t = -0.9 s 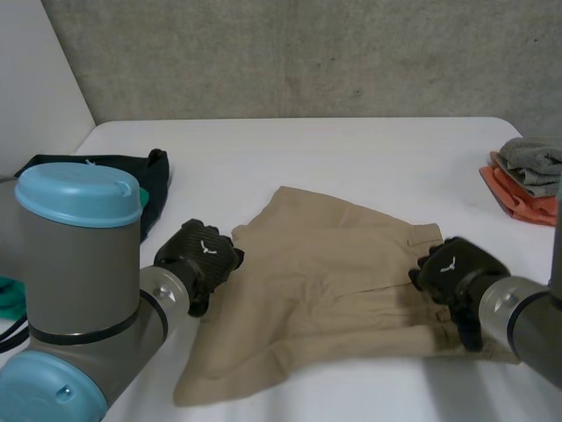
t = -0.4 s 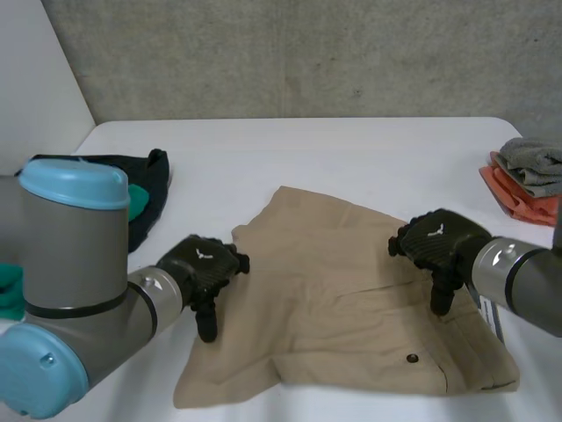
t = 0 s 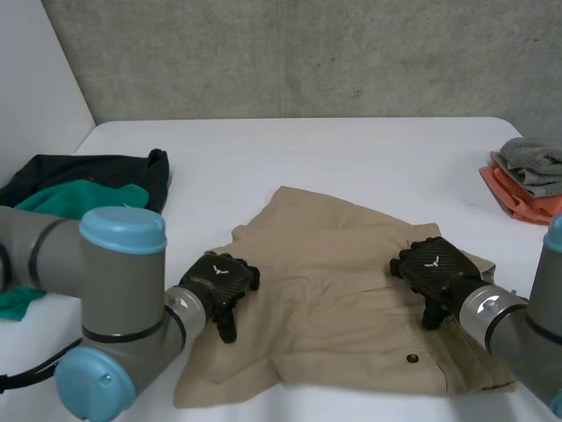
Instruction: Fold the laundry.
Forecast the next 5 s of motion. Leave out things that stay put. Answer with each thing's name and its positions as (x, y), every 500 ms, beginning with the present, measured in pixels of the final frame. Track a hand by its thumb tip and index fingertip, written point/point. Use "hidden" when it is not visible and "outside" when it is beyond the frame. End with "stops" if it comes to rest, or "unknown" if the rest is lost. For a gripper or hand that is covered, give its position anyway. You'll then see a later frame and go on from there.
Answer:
khaki shorts: (341, 301) (338, 294) (338, 293) (342, 288) (349, 265) (302, 236) (295, 164) (270, 164) (297, 271) (302, 155) (288, 73)
left black robot hand: (228, 339)/(255, 285) (214, 252)/(232, 220) (231, 332)/(252, 262) (247, 317)/(262, 262) (232, 226)/(238, 206) (209, 207)/(219, 182) (174, 114)/(183, 90) (170, 143)/(181, 120) (159, 356)/(182, 322) outside outside
right black robot hand: (429, 325)/(395, 273) (442, 251)/(420, 227) (426, 236)/(410, 221) (420, 232)/(407, 219) (416, 222)/(402, 201) (409, 226)/(385, 159) (392, 102)/(382, 73) (378, 142)/(366, 119) (407, 314)/(383, 291) outside (395, 73)/(382, 61)

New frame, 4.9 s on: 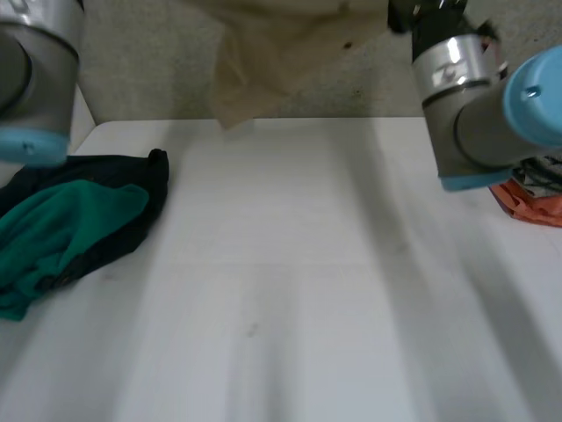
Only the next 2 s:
khaki shorts: (290, 40) (283, 206) (303, 278) (309, 252) (315, 226)
left black robot hand: outside (174, 276)/(191, 250) (148, 352)/(173, 318) (185, 296)/(209, 243) (223, 240)/(246, 168)
right black robot hand: (402, 28)/(393, 19) (366, 253)/(341, 227) (406, 350)/(375, 324) (412, 315)/(389, 272) (418, 280)/(402, 220)

